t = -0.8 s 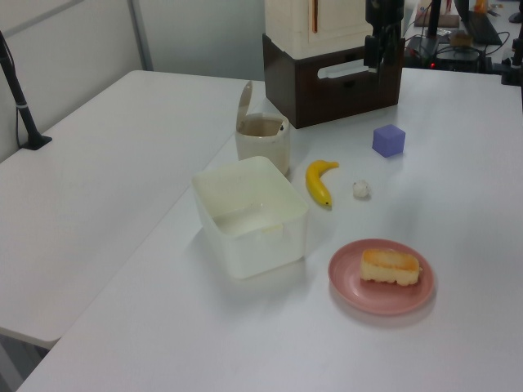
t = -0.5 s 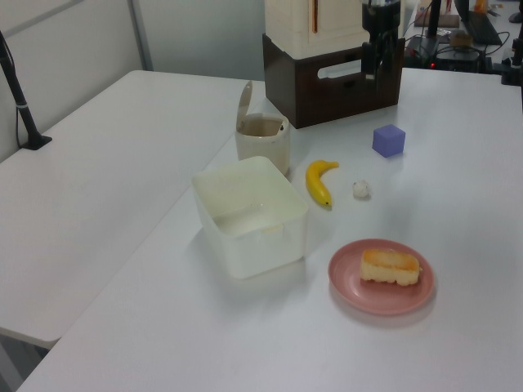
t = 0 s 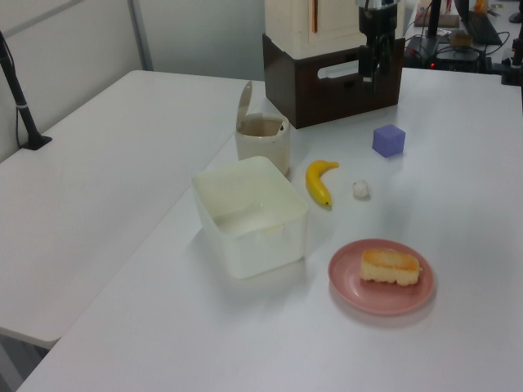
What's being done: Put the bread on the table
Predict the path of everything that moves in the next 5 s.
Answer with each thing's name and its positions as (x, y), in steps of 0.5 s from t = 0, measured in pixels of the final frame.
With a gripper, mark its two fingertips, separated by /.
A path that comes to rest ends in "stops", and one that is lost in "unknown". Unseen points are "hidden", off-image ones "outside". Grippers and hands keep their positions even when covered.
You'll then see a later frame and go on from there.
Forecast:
golden bread piece: (391, 267) (391, 267) (391, 267) (391, 267) (391, 267) (391, 267) (389, 266) (380, 235) (369, 178) (369, 191) (351, 212)
gripper: (384, 75)/(370, 92) (382, 78)/(369, 95) (367, 109)/(359, 130) (362, 171)/(358, 199) (369, 227)/(370, 259) (377, 241)/(379, 274) (380, 253)/(383, 280) (371, 239)/(372, 255) (363, 149)/(360, 165) (368, 99)/(360, 119) (381, 68)/(371, 86)

